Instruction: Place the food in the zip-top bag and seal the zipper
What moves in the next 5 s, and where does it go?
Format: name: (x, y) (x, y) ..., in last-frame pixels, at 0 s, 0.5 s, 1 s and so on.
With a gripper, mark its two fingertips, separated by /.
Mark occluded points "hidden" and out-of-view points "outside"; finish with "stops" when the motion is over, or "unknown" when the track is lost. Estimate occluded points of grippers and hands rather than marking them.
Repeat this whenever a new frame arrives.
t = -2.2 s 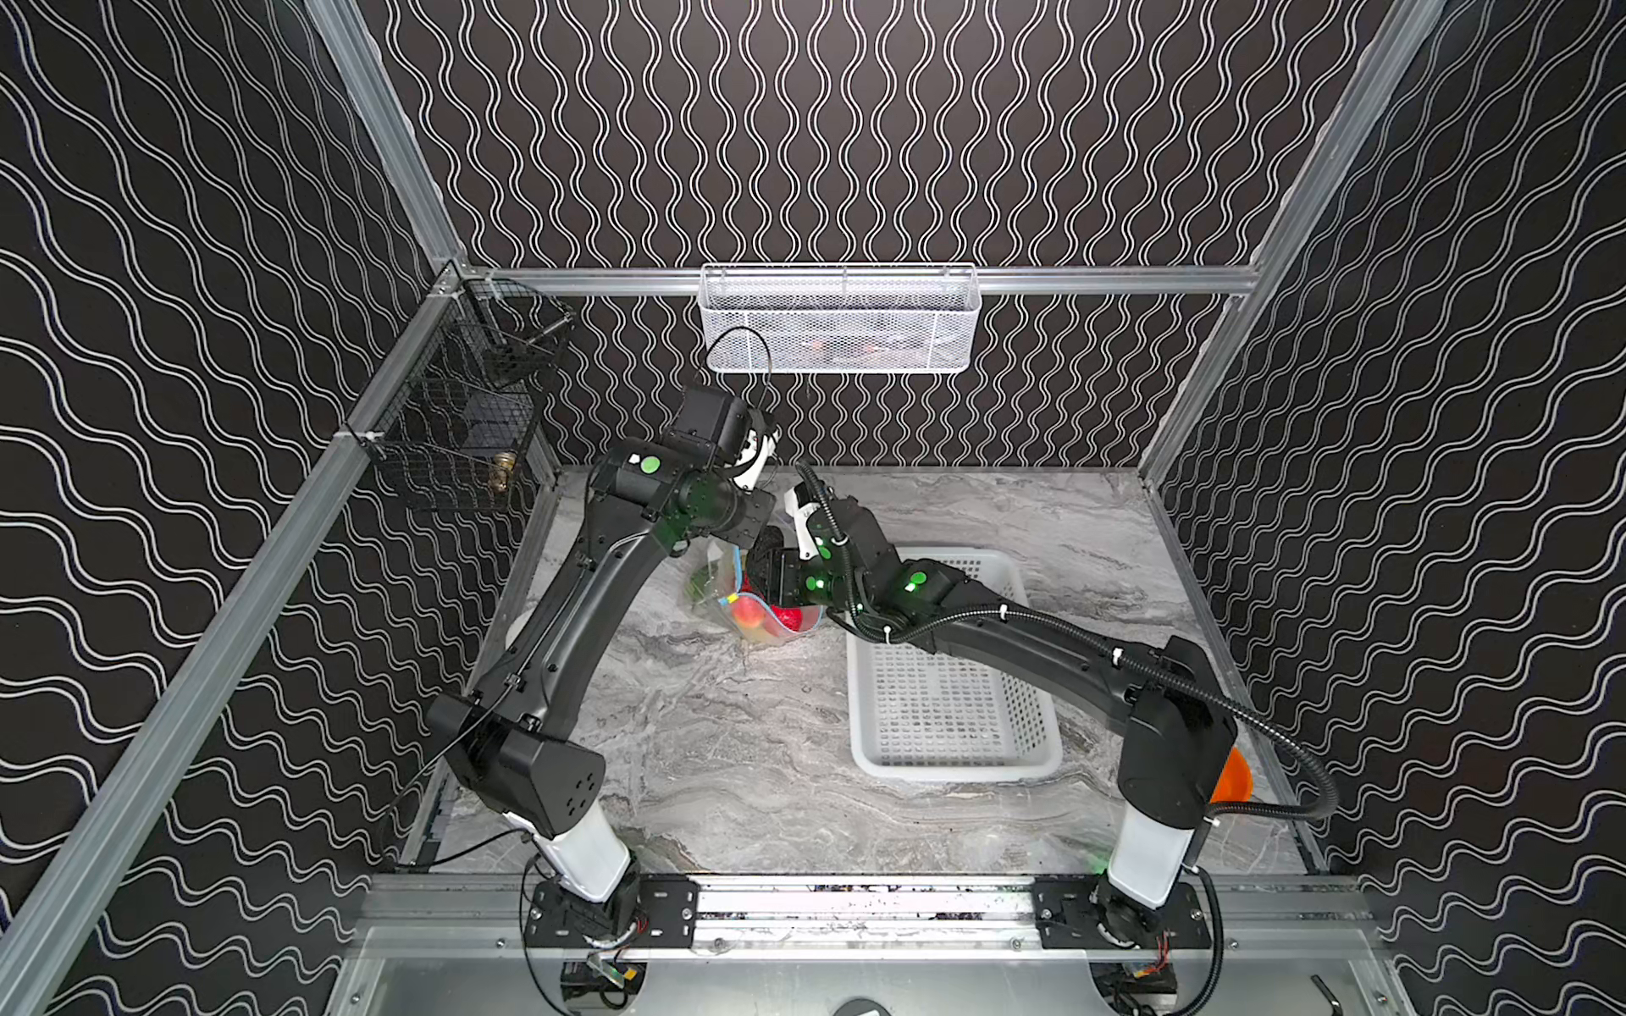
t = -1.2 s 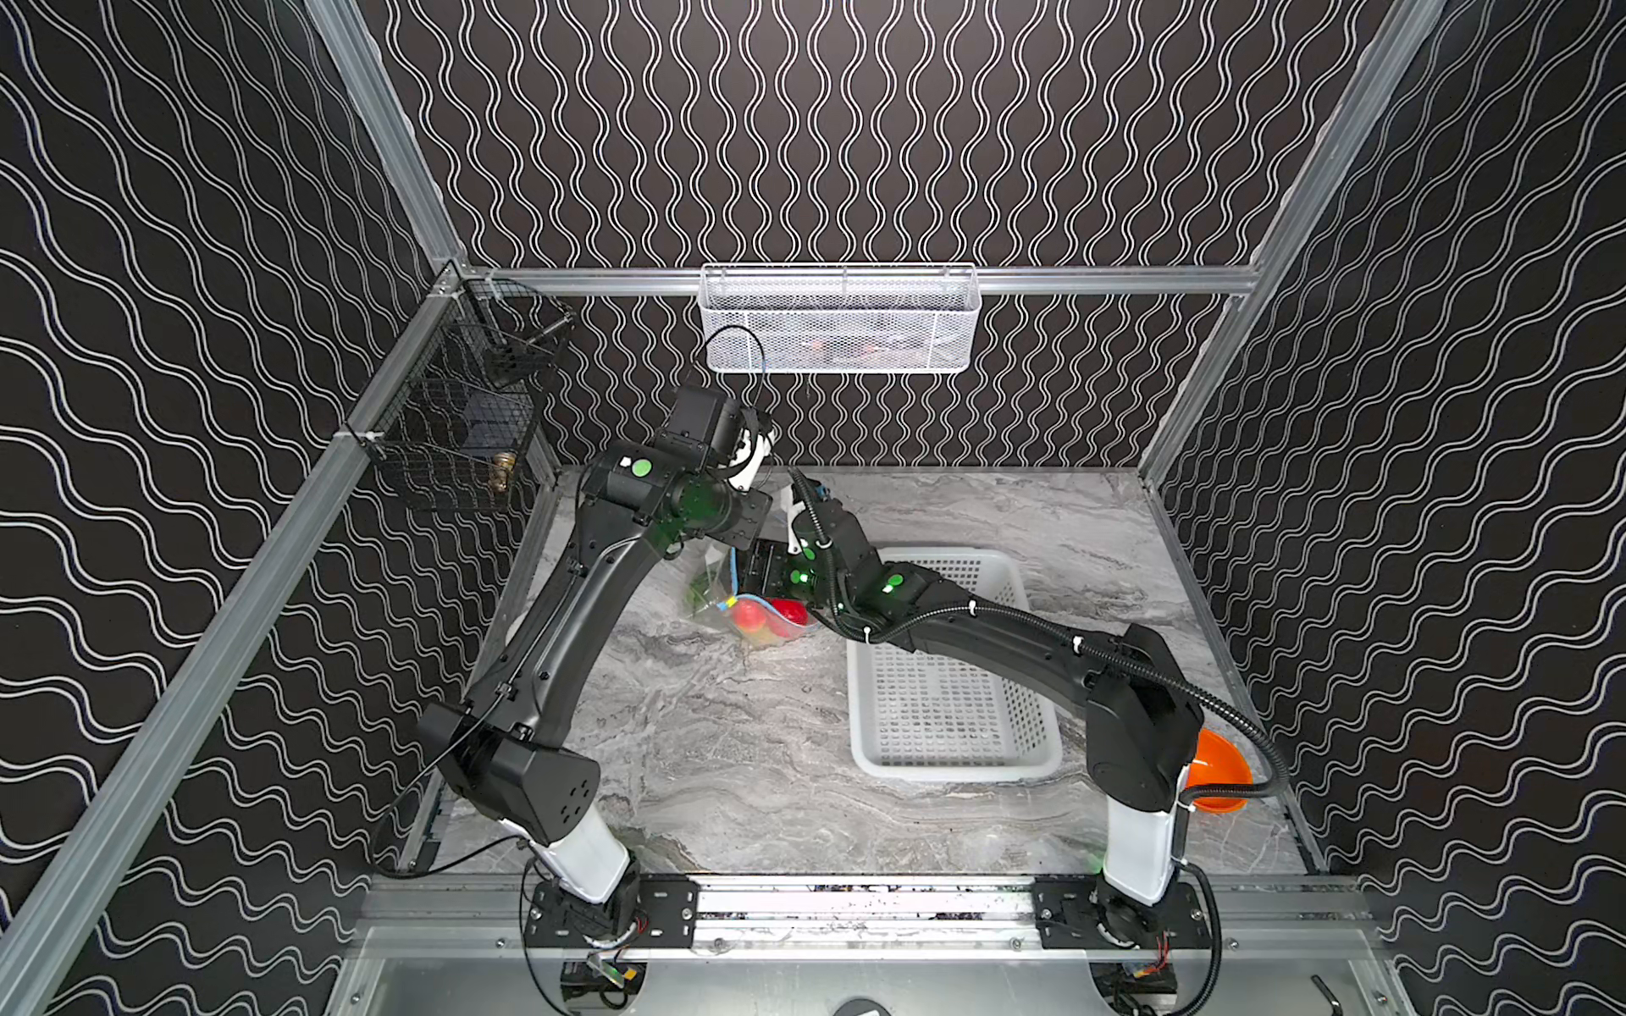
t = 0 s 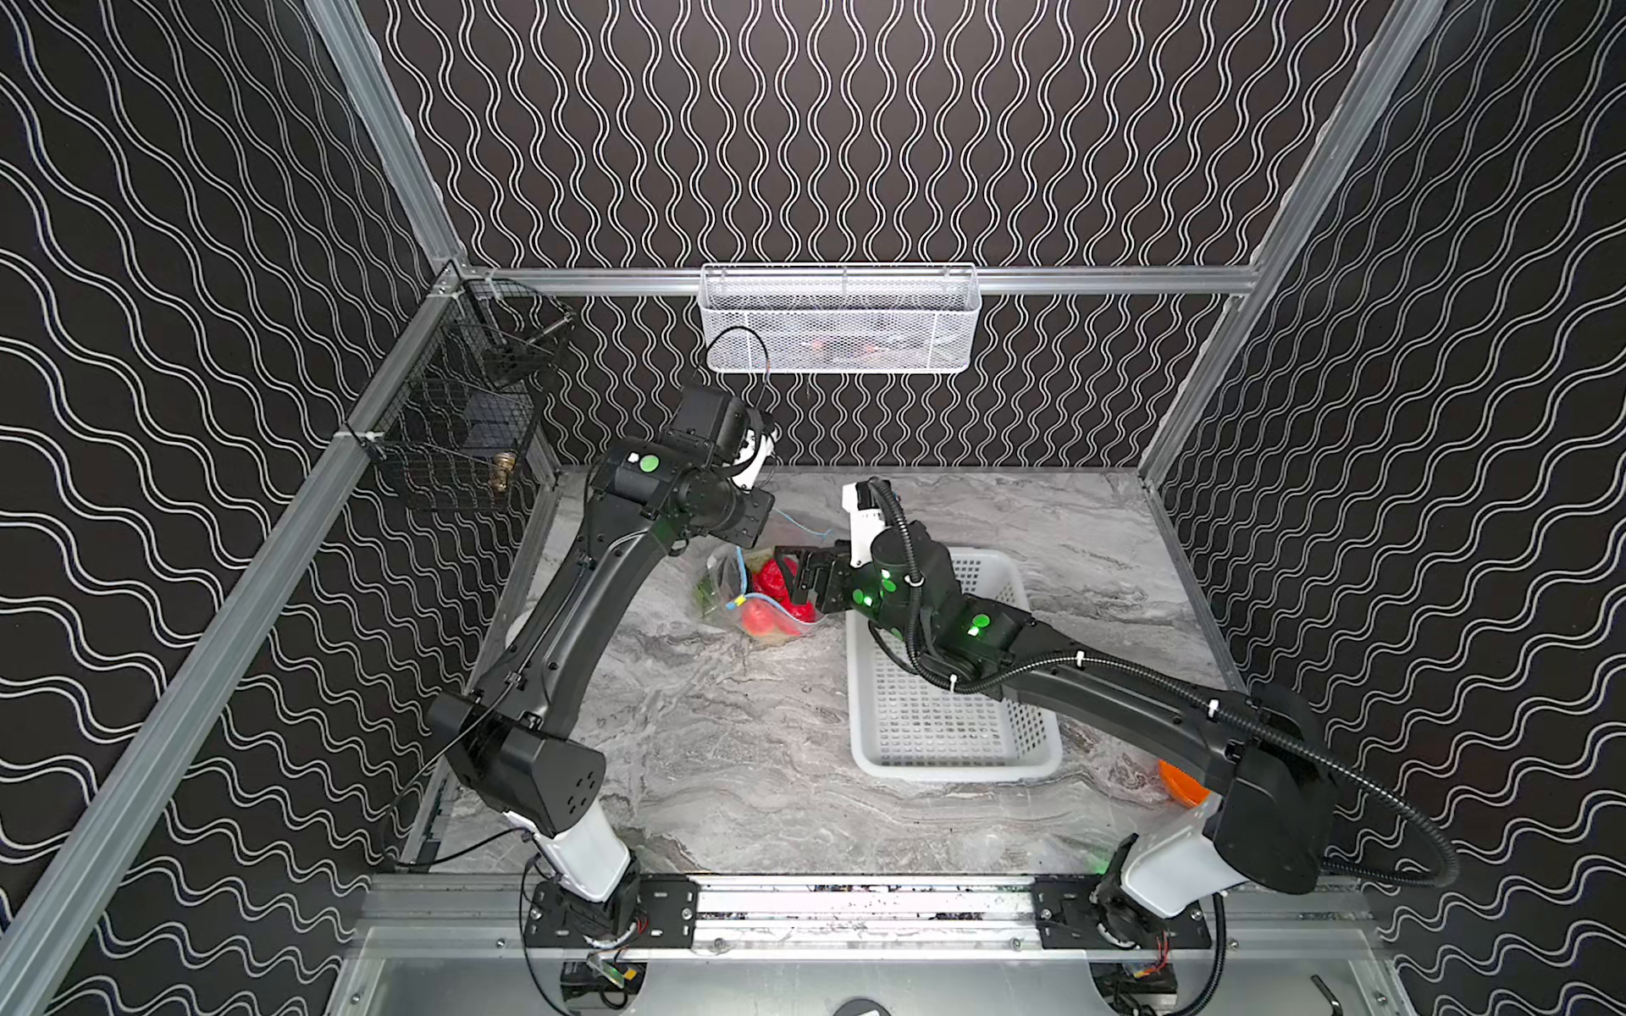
robot's left gripper: (746, 516)/(746, 516) (745, 516)/(745, 516) (745, 516)/(745, 516) (742, 516)/(742, 516) (741, 515)/(741, 516) (741, 516)/(741, 516) (743, 517)/(743, 517) (744, 519)/(745, 519) (708, 500)/(772, 525) (649, 485)/(717, 514) (611, 480)/(680, 515)
robot's right gripper: (778, 553)/(835, 545) (761, 577)/(813, 536) (757, 619)/(788, 549) (749, 650)/(760, 582) (743, 640)/(745, 591) (741, 626)/(739, 590) (740, 618)/(737, 588) (735, 604)/(734, 596) (733, 605)/(733, 603) (741, 585)/(741, 583) (730, 547)/(730, 545)

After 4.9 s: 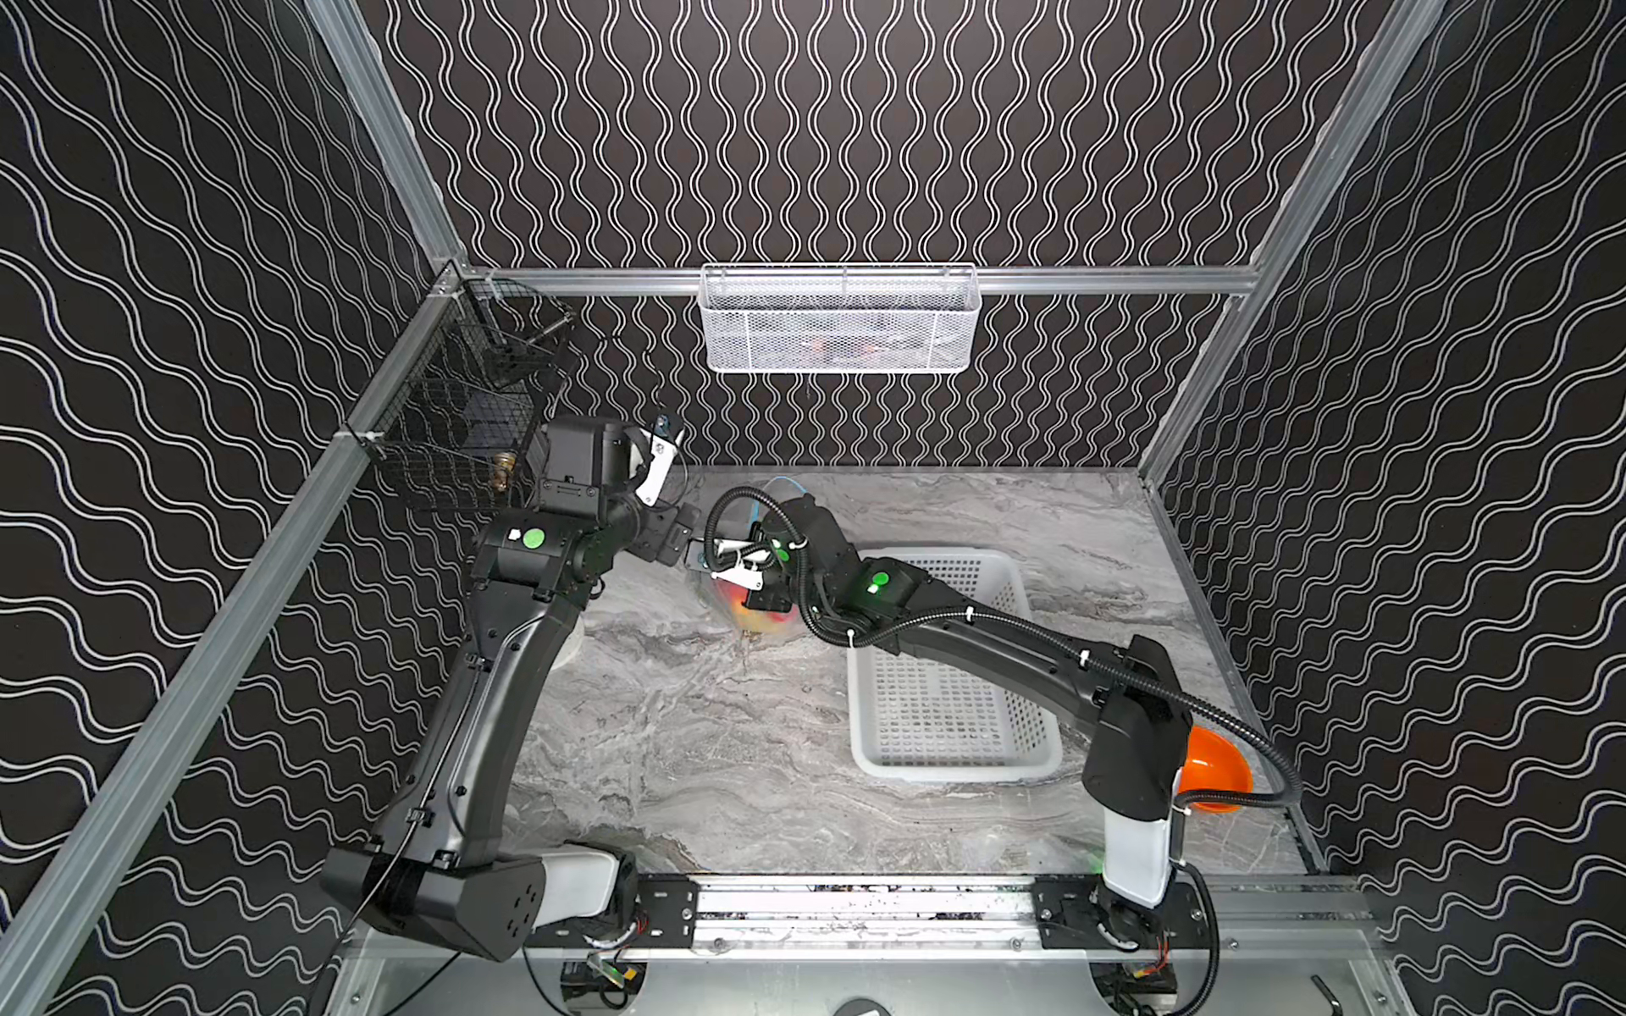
clear zip-top bag of toy food: (757, 564) (757, 559) (757, 554) (749, 549) (721, 571) (723, 593) (724, 601) (724, 602) (726, 605) stops
red toy tomato: (777, 602) (780, 589) (793, 566) (780, 561) (772, 551) (767, 560) (765, 563) (765, 566) (769, 570) stops
robot's left gripper: (615, 481)/(684, 516) (561, 475)/(631, 498) (649, 515)/(691, 552) (671, 506)/(706, 549) (675, 494)/(706, 539) (678, 498)/(708, 543) (704, 503)/(727, 537) (722, 512)/(723, 513) (727, 519)/(727, 520) (739, 537)/(739, 538) (745, 547)/(745, 547)
robot's right gripper: (732, 550)/(732, 548) (750, 524)/(750, 522) (745, 505)/(746, 503) (723, 493)/(723, 491) (712, 475)/(713, 473) (721, 499)/(722, 497) (722, 505)/(723, 503) (724, 511)/(725, 509) (723, 518)/(725, 513) (730, 533)/(734, 522) (745, 542)/(752, 519)

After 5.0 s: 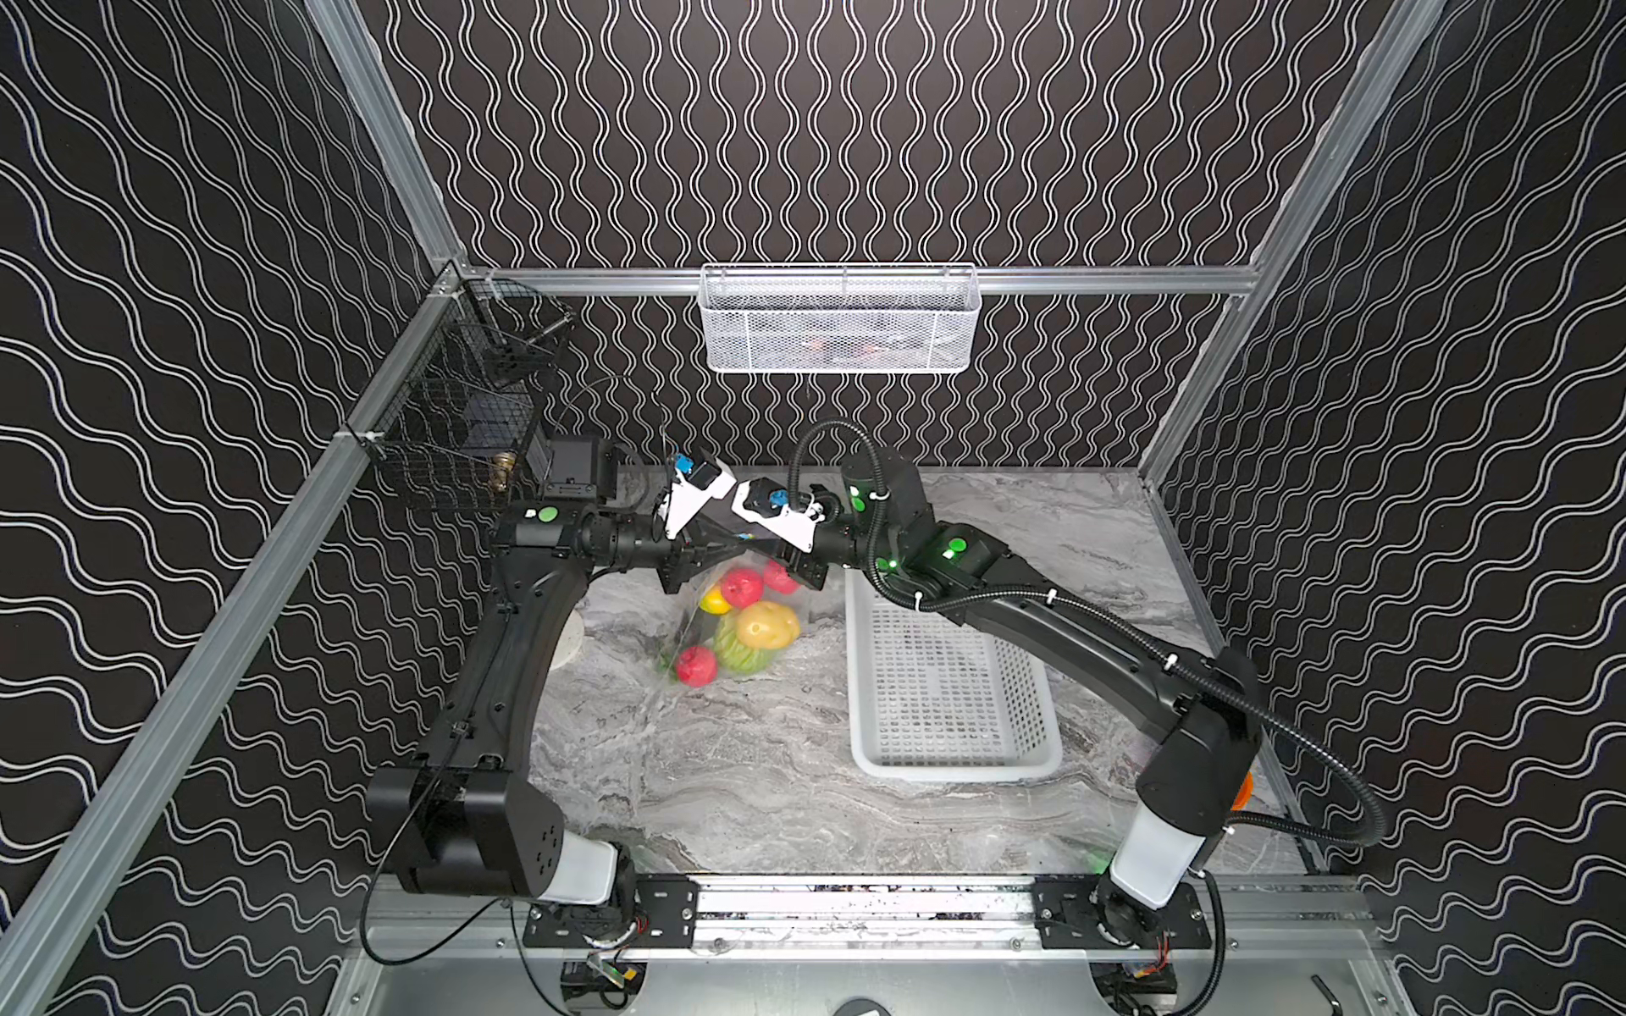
robot's left gripper: (745, 547)/(745, 547) (747, 551)/(747, 551) (747, 555)/(747, 555) (747, 554)/(747, 555) (745, 551)/(748, 558) (744, 553)/(744, 553) (743, 550)/(743, 550) (742, 530)/(742, 531) (739, 528)/(740, 528) (738, 525)/(738, 525) (727, 514)/(727, 514)

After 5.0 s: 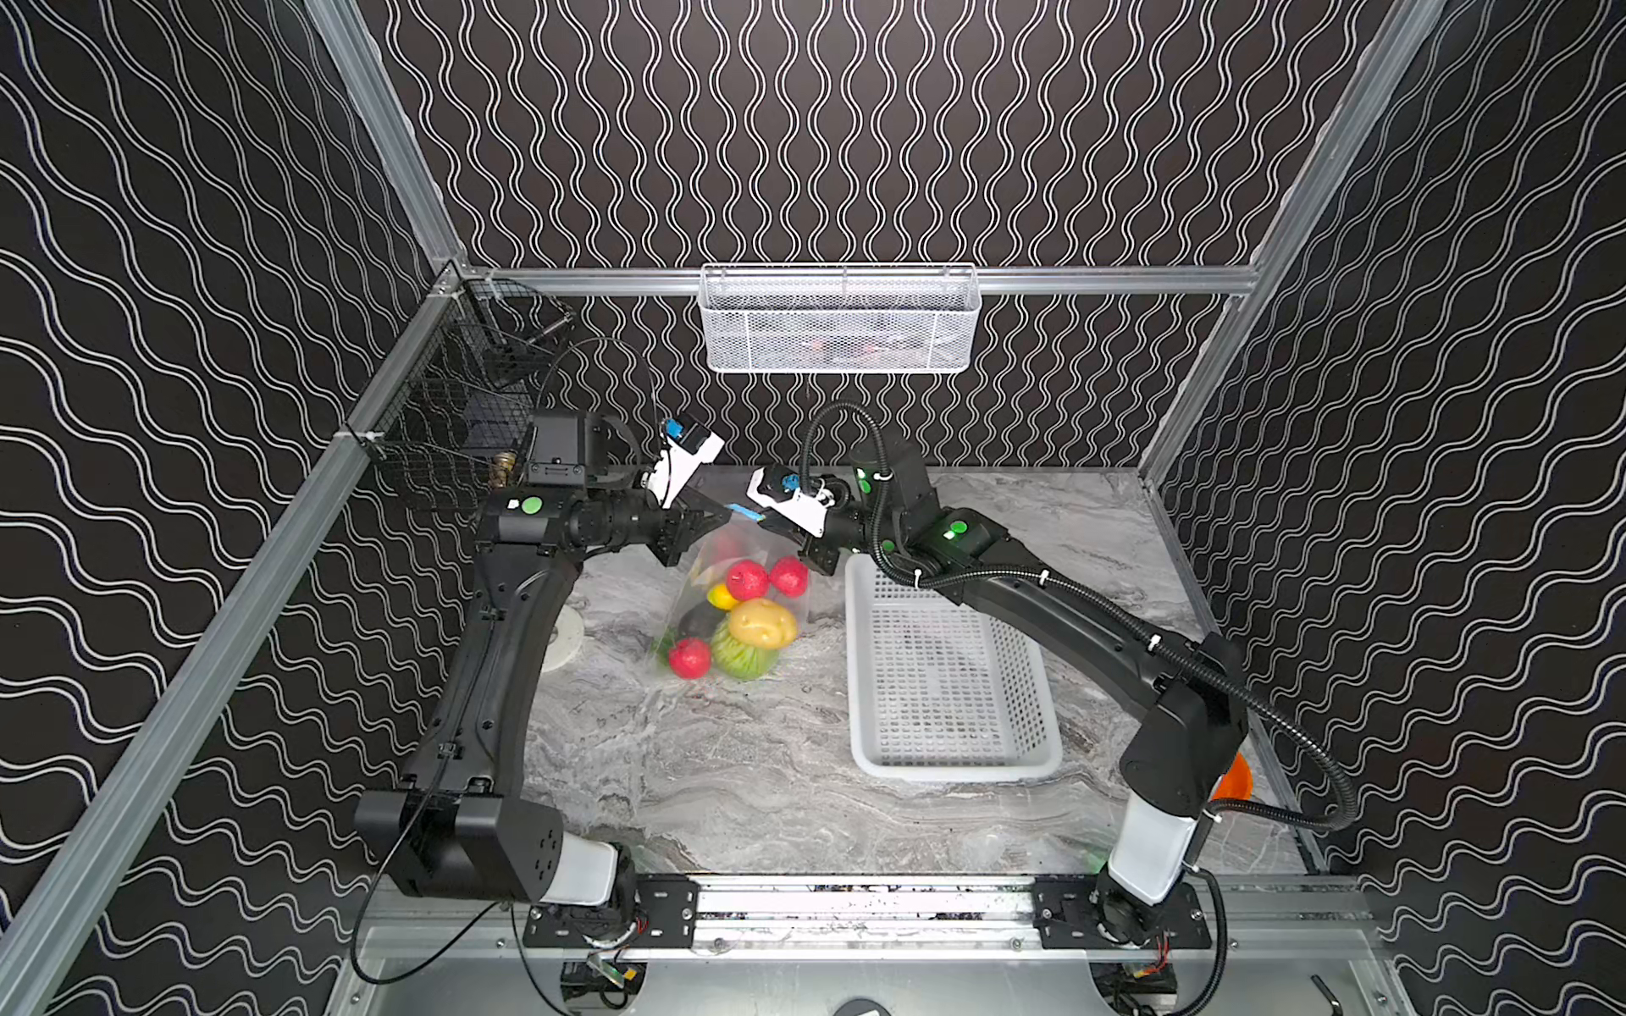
clear zip-top bag of toy food: (734, 599) (742, 603) (740, 602) (737, 600) (734, 597) (731, 593) (728, 583) (724, 571) (722, 564) stops
robot's left gripper: (727, 514)/(727, 514) (693, 483)/(693, 483) (710, 490)/(729, 507) (748, 522)/(763, 539) (746, 522)/(747, 522) (733, 506)/(733, 506) (720, 498)/(720, 498) (696, 482)/(696, 482) stops
robot's right gripper: (765, 521)/(766, 518) (783, 530)/(784, 527) (782, 525)/(783, 522) (781, 525)/(782, 523) (780, 529)/(781, 527) (779, 523)/(780, 521) (782, 523)/(783, 520) (785, 519)/(785, 516) (800, 517)/(801, 514) (821, 531)/(822, 528) (843, 542)/(844, 540)

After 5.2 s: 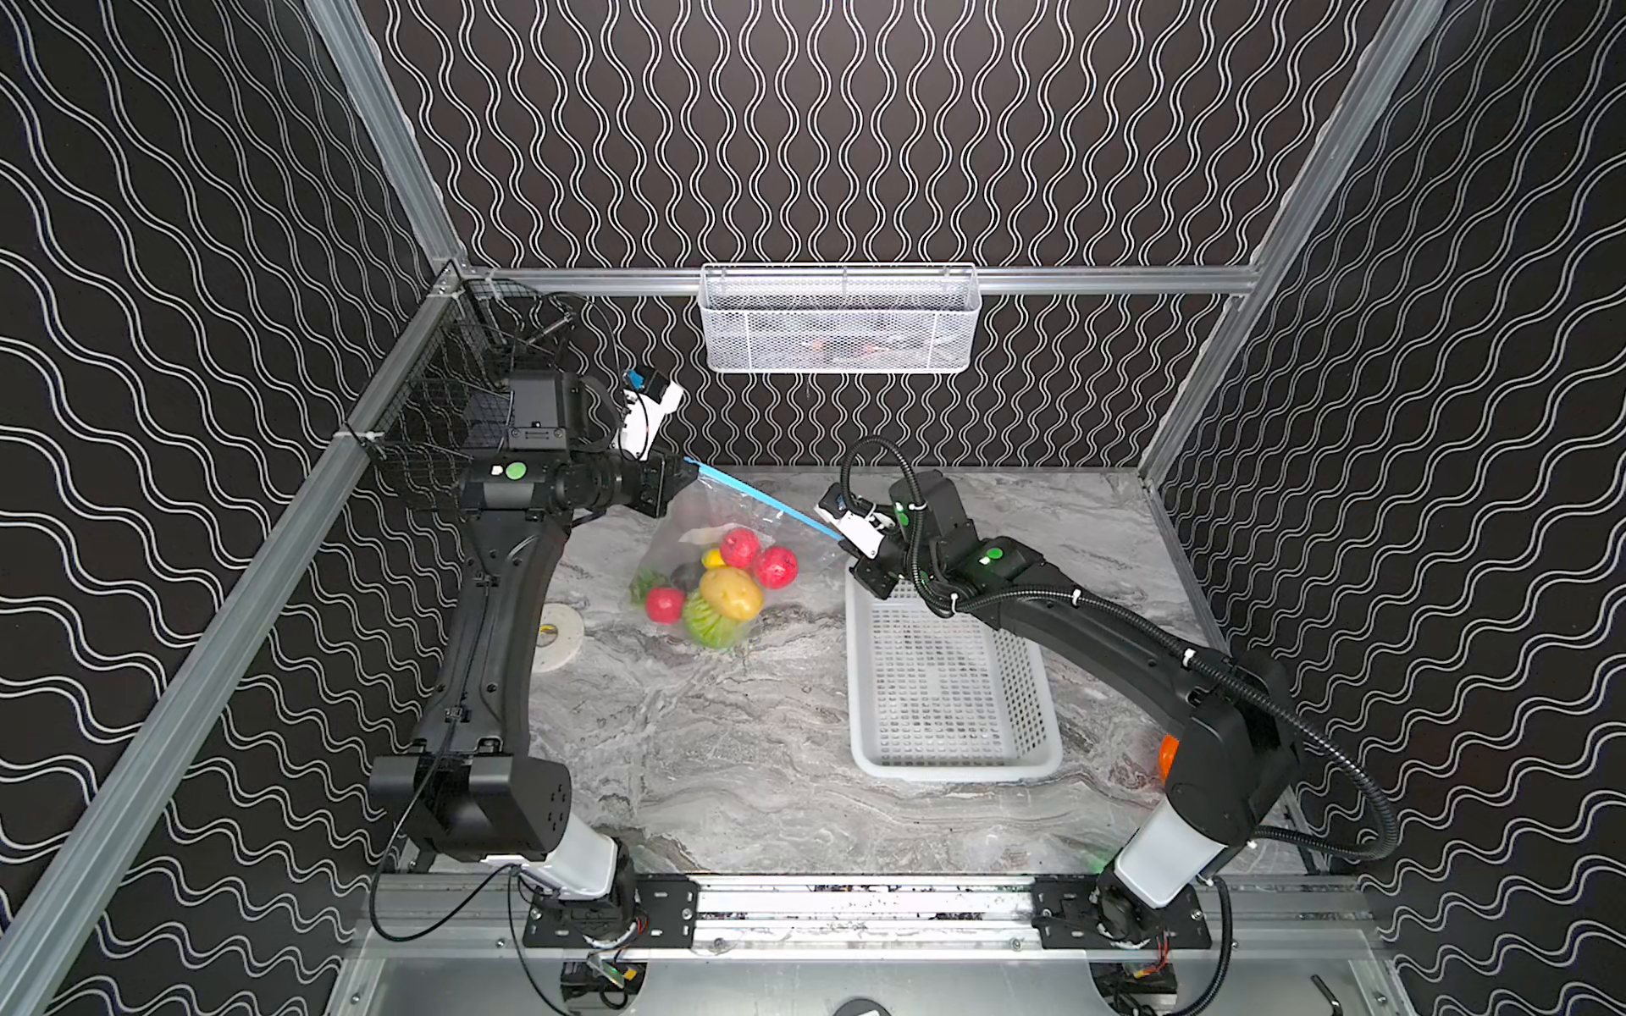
clear zip-top bag of toy food: (729, 559) (729, 575) (729, 592) (727, 602) (722, 601) (717, 600) (722, 592) (752, 582) stops
red toy tomato: (777, 566) (777, 584) (777, 602) (775, 606) (771, 590) (766, 575) (762, 557) (772, 544) stops
robot's left gripper: (694, 471)/(694, 471) (698, 470)/(698, 470) (698, 483)/(698, 483) (695, 531)/(695, 531) (685, 533)/(685, 533) (678, 504)/(678, 504) (683, 516)/(683, 516) (700, 540)/(701, 540) (660, 508)/(696, 503) (635, 478)/(688, 474) (634, 515)/(687, 512)
robot's right gripper: (844, 542)/(846, 540) (842, 532)/(843, 530) (816, 550)/(817, 548) (818, 586)/(820, 583) (816, 542)/(817, 540) (799, 522)/(801, 520) (784, 515)/(786, 514) (815, 493)/(817, 491) (806, 493)/(834, 476) (825, 482)/(871, 458) (897, 506)/(950, 490)

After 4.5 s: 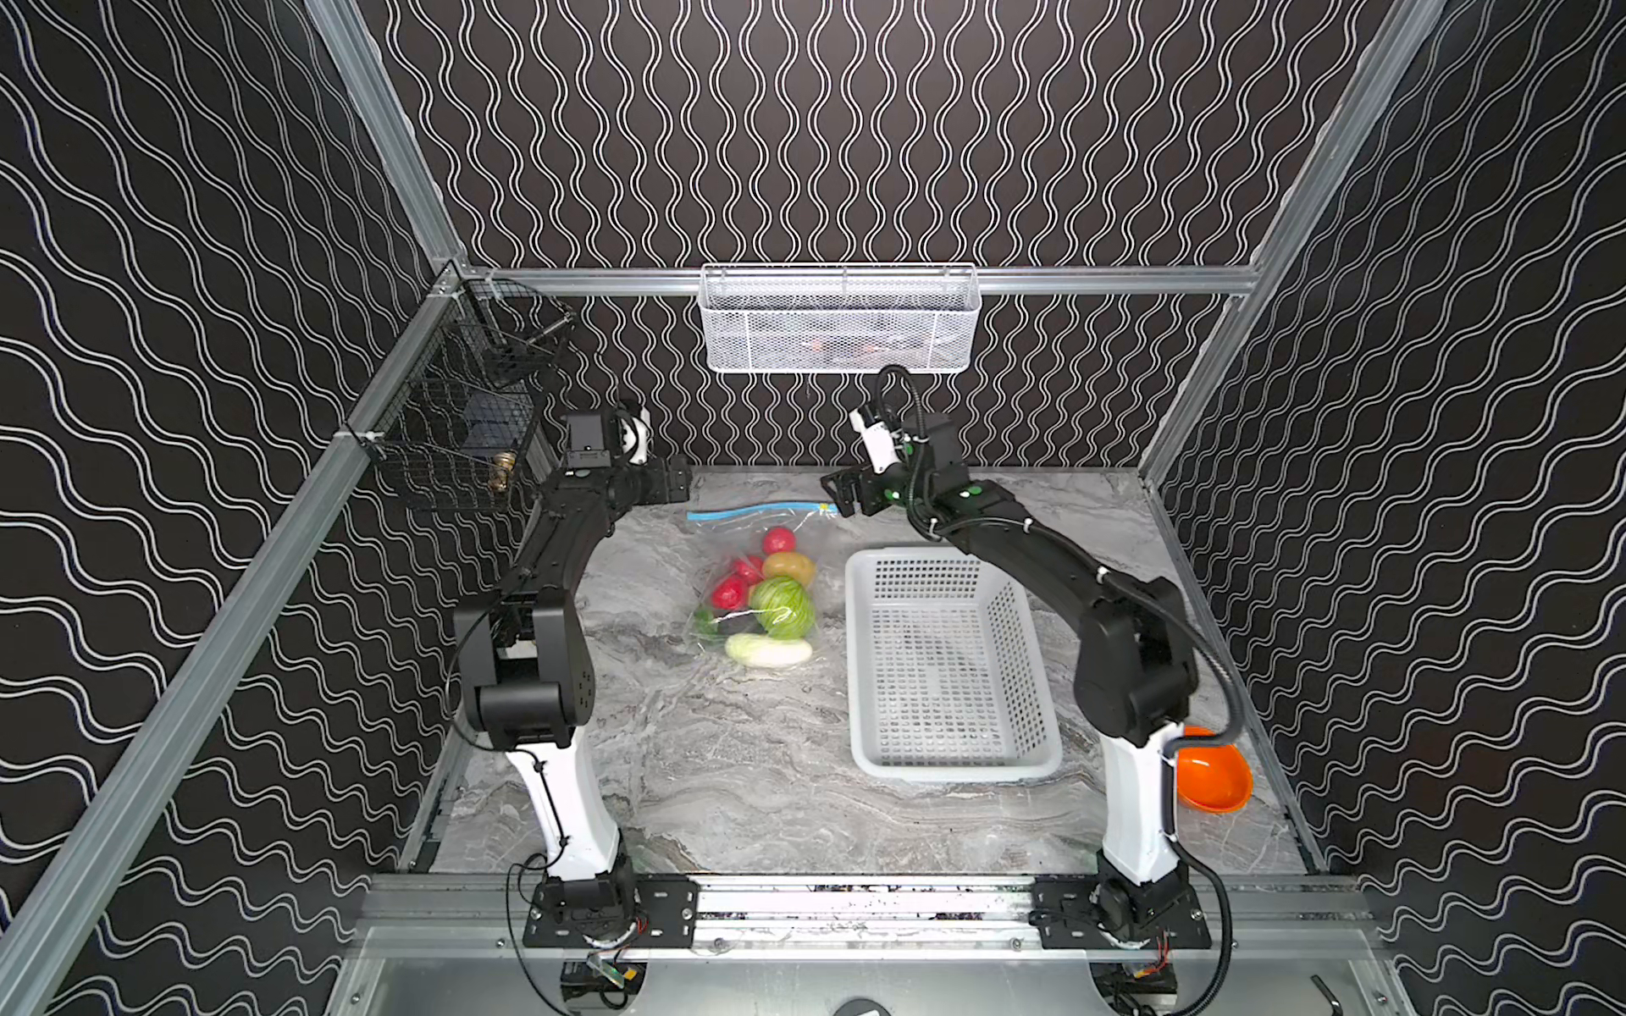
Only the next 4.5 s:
robot's left gripper: (635, 478)/(688, 474) (634, 515)/(687, 512) (634, 566)/(687, 564) (629, 610)/(683, 610) (613, 605)/(669, 601) (616, 617)/(672, 615) (639, 588)/(696, 595) (639, 605)/(697, 610) stops
robot's right gripper: (825, 482)/(871, 458) (897, 506)/(950, 490) (1033, 545)/(1095, 555) (1069, 592)/(1132, 612) (1083, 612)/(1148, 634) (1082, 615)/(1147, 636) (1071, 604)/(1135, 619) stops

